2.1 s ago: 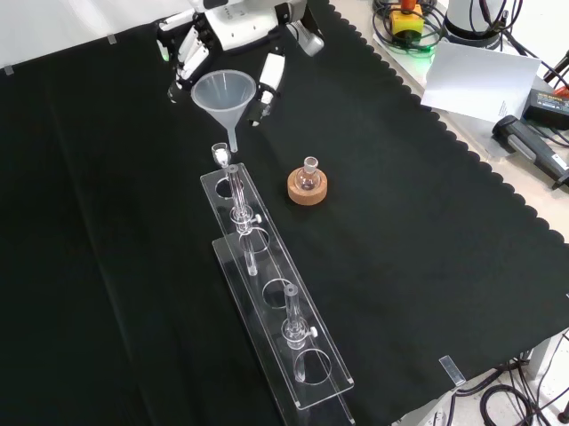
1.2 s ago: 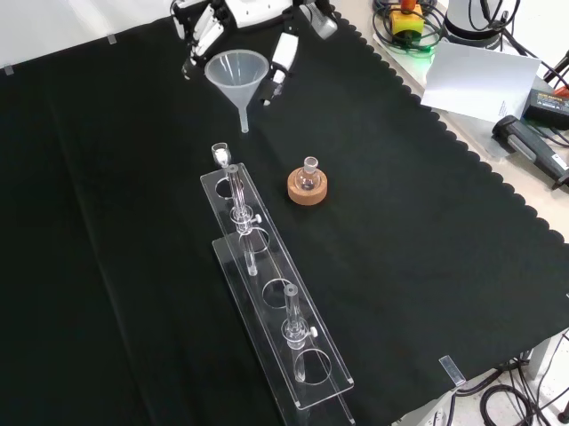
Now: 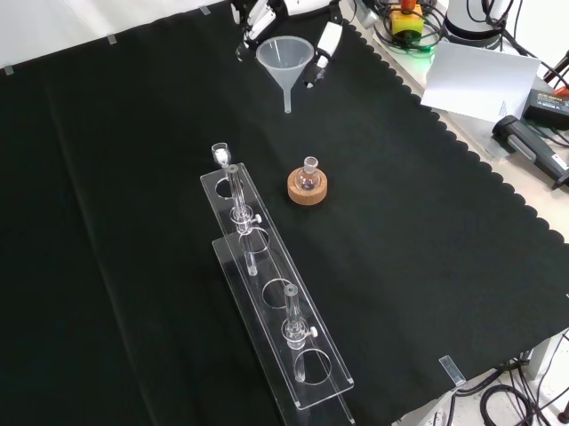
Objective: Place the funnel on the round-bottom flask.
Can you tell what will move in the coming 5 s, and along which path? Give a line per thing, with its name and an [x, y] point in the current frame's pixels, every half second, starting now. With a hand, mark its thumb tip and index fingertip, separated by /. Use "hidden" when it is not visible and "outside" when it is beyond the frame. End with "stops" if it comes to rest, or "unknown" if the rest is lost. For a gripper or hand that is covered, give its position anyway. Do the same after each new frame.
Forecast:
translucent plastic funnel: [285, 65] [293, 79] [300, 99] [304, 110] [302, 116] [298, 119] [296, 123] [296, 121] [295, 118] [303, 118] [311, 120]
white five-fingered robot hand: [309, 85]/[240, 59] [315, 99]/[249, 73] [323, 118]/[257, 96] [327, 129]/[262, 109] [324, 134]/[262, 115] [320, 137]/[258, 118] [319, 141]/[257, 122] [318, 139]/[257, 121] [317, 136]/[256, 117] [325, 136]/[264, 117] [334, 139]/[271, 120]

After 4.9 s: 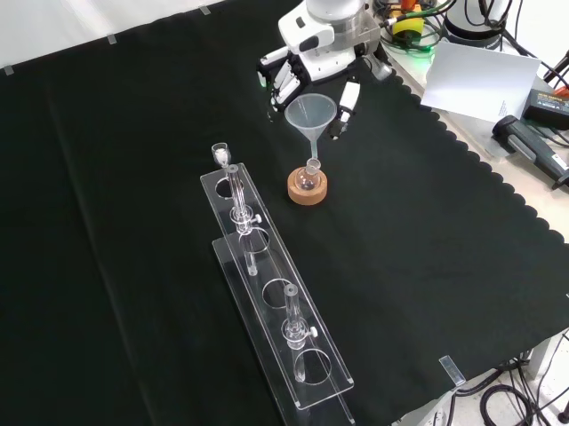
translucent plastic funnel: [311, 119] [311, 125] [305, 127] [302, 130] [302, 137] [300, 140] [304, 145] [315, 149] [310, 149] [303, 145] [304, 145]
white five-fingered robot hand: [333, 138]/[271, 118] [333, 142]/[271, 125] [326, 144]/[265, 127] [324, 147]/[262, 130] [325, 154]/[264, 138] [323, 155]/[262, 140] [326, 161]/[267, 145] [338, 168]/[276, 153] [333, 166]/[273, 151] [324, 162]/[266, 146] [326, 162]/[267, 146]

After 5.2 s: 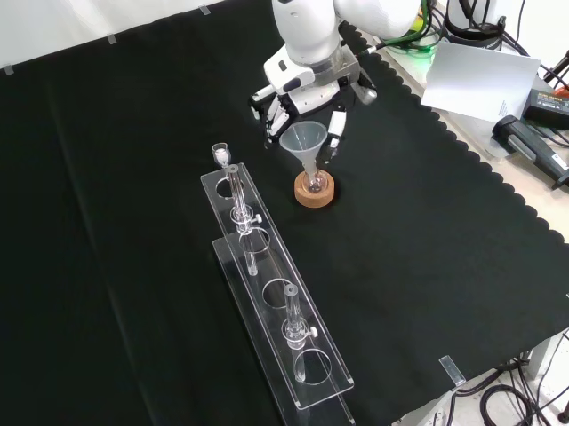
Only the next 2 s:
white five-fingered robot hand: [326, 162]/[268, 146] [334, 160]/[266, 147] [338, 158]/[262, 143] [340, 153]/[259, 134] [342, 141]/[259, 119]

